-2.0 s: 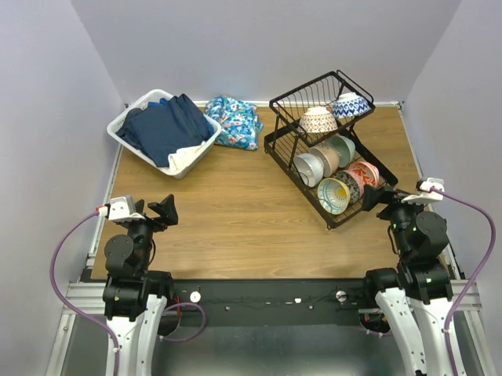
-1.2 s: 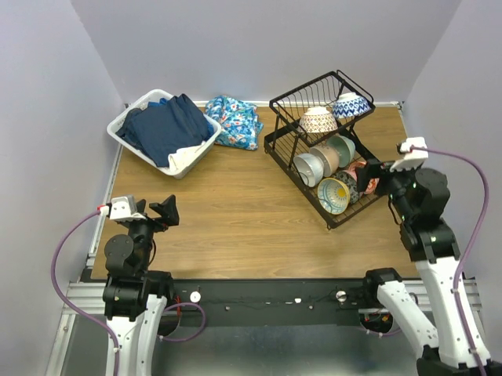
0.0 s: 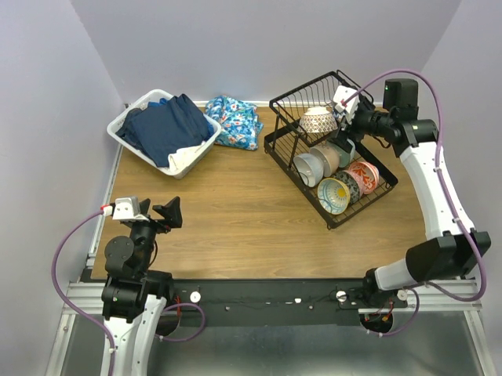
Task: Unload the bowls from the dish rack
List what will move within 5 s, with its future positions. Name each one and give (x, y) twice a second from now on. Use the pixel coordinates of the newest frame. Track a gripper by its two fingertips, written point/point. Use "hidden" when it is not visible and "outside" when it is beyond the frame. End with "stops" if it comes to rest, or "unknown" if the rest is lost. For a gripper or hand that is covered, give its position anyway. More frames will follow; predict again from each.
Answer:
brown and white patterned bowl: (318, 120) (318, 120) (317, 119) (316, 119) (316, 118) (315, 116) (314, 114) (314, 105) (309, 108) stops
robot's right gripper: (327, 139)/(338, 110) (321, 136)/(330, 108) (315, 133)/(322, 106) (314, 133)/(321, 105) (313, 132)/(319, 105) (312, 129)/(317, 105) (311, 126)/(316, 103) (314, 103)/(314, 103) (311, 116)/(316, 106) (309, 100)/(322, 92) (316, 85)/(330, 83)

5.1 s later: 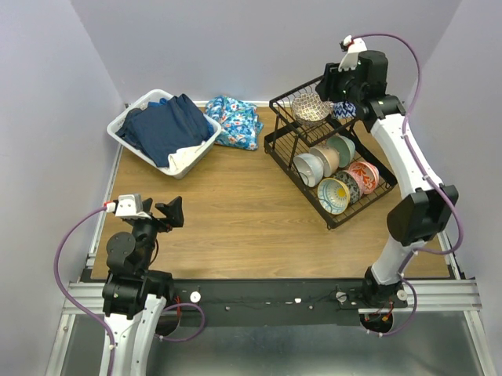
brown and white patterned bowl: (311, 109) (311, 110) (307, 110) (308, 105) (325, 101) (332, 123) (323, 178) (315, 214) (311, 213) (310, 216) (305, 222)
robot's left gripper: (152, 198)/(179, 196) (152, 198)/(179, 196) (152, 198)/(179, 196) (152, 198)/(179, 196) (153, 198)/(180, 196) (162, 196)/(187, 194) (184, 196)/(207, 192) (241, 196)/(266, 197) (279, 207)/(303, 209) (287, 217)/(294, 218) (289, 218)/(289, 218)
robot's right gripper: (315, 88)/(329, 86) (313, 100)/(325, 96) (316, 103)/(318, 102) (319, 95)/(319, 95) (344, 73)/(344, 73) (358, 112)/(358, 112) (340, 182)/(340, 182) (327, 205)/(327, 205) (323, 202)/(323, 202) (321, 205)/(321, 205) (317, 206)/(324, 204)

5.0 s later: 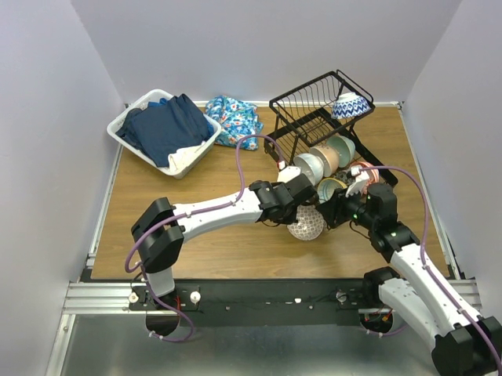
brown and white patterned bowl: (305, 222) (262, 209) (224, 189) stops
robot's left gripper: (288, 218)/(288, 218) (245, 210)/(245, 210) (209, 195)/(209, 195) (211, 191)/(212, 190) (192, 188)/(214, 180) (171, 198)/(198, 195) (188, 204)/(213, 206) (193, 204)/(218, 208) stops
robot's right gripper: (316, 206)/(324, 203) (314, 200)/(334, 190) (322, 195)/(345, 189) (328, 186)/(353, 183) (329, 154)/(353, 155) (335, 91)/(361, 103) (370, 90)/(385, 112) (355, 100)/(363, 121) (355, 98)/(358, 119) (359, 97)/(358, 116) (361, 95)/(358, 111)

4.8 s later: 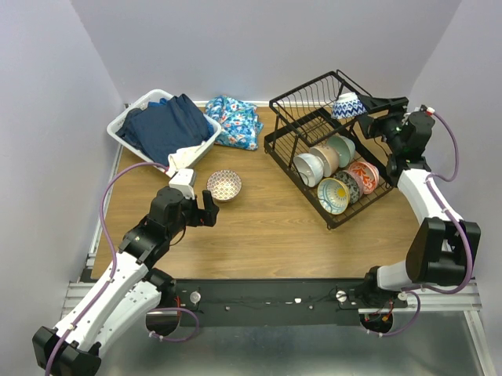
blue zigzag bowl with red interior: (351, 106) (350, 105) (350, 105) (349, 104) (348, 101) (345, 94) (338, 85) (338, 98) (333, 151) (321, 193) (297, 222)
robot's right gripper: (360, 96)/(357, 113) (362, 95)/(358, 111) (361, 98)/(357, 109) (358, 101)/(356, 105) (355, 94)/(355, 94) (348, 87)/(348, 87) (341, 74)/(341, 74) (338, 89)/(338, 89) (332, 153)/(332, 153) (317, 199)/(317, 199) (289, 226)/(289, 226)

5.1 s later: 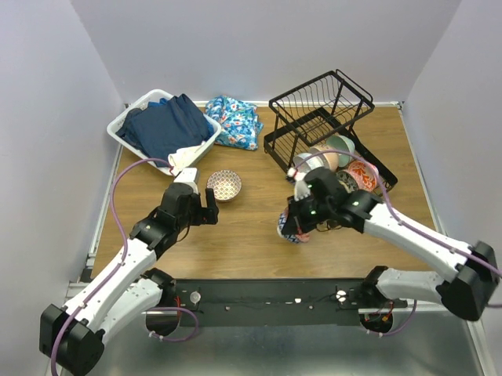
blue zigzag bowl with red interior: (293, 225) (275, 222) (261, 224) (257, 223) (256, 224) (253, 219) (235, 190) (224, 175) (225, 180) stops
robot's left gripper: (192, 208)/(217, 209) (198, 205)/(223, 203) (211, 199)/(236, 197) (227, 214)/(249, 218) (238, 222)/(243, 223) (238, 220)/(238, 220) (222, 192)/(222, 192) (207, 175)/(207, 175) (210, 183)/(211, 183) (205, 184)/(215, 183) (204, 184)/(207, 184)
robot's right gripper: (284, 230)/(284, 230) (267, 233)/(267, 233) (254, 240)/(254, 240) (252, 241)/(252, 241) (251, 244)/(251, 244) (251, 250)/(253, 238) (244, 250)/(255, 224) (250, 233)/(270, 214) (270, 218)/(294, 209) (279, 211)/(304, 207) (281, 209)/(306, 206)

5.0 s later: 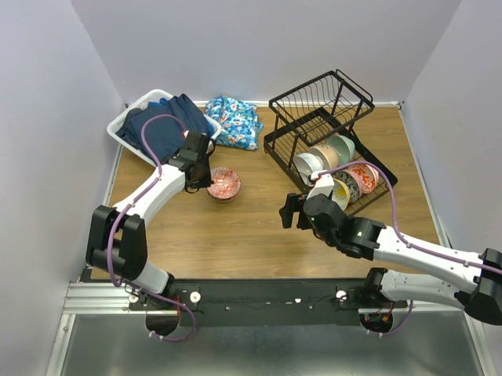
robot's left gripper: (205, 184)/(206, 184) (209, 184)/(209, 184) (214, 185)/(214, 185) (201, 184)/(219, 180) (183, 193)/(208, 192) (186, 200)/(211, 202) (187, 195)/(212, 200) stops
robot's right gripper: (281, 209)/(306, 206) (281, 210)/(306, 207) (281, 210)/(306, 206) (294, 202)/(320, 201) (327, 181)/(354, 187) (361, 159)/(387, 171) (368, 163)/(390, 172) (358, 162)/(377, 164) (353, 167)/(370, 170) (354, 167)/(368, 169) (361, 165)/(377, 167)

